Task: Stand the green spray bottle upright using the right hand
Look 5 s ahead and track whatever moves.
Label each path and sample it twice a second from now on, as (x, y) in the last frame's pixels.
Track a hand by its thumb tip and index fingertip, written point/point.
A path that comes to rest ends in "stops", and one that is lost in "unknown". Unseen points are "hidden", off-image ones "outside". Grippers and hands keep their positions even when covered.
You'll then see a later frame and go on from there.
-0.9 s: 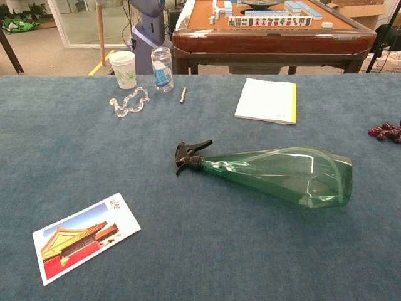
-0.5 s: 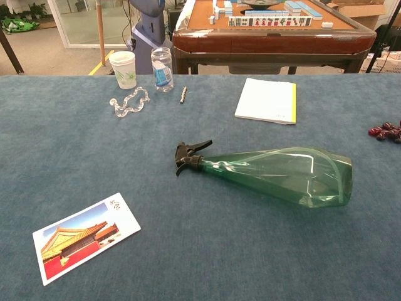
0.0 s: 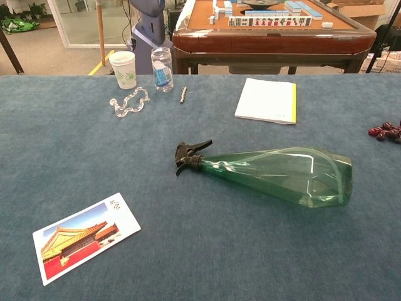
green spray bottle: (276, 174) (276, 174) (274, 171) (268, 158) (266, 152) (266, 150) (266, 150) (265, 149) (263, 144) (269, 119) (270, 106)
right robot hand: outside (359, 187)/(316, 95) (312, 195)/(272, 116) (310, 174)/(276, 105) (299, 164)/(258, 96) (266, 175)/(230, 127) (242, 182)/(214, 150) (228, 175)/(209, 154) (223, 162)/(207, 143) (235, 115)/(226, 88) (252, 86)/(252, 54)

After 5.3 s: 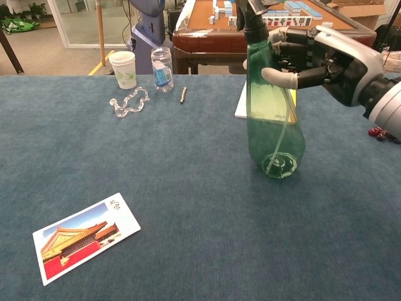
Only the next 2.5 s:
green spray bottle: (270, 100) (275, 103) (292, 105) (294, 104) (306, 104) (303, 104)
right robot hand: (263, 73)/(269, 39) (271, 87)/(278, 44) (302, 91)/(312, 53) (305, 100)/(308, 56) (325, 124)/(305, 65) (368, 132)/(344, 56)

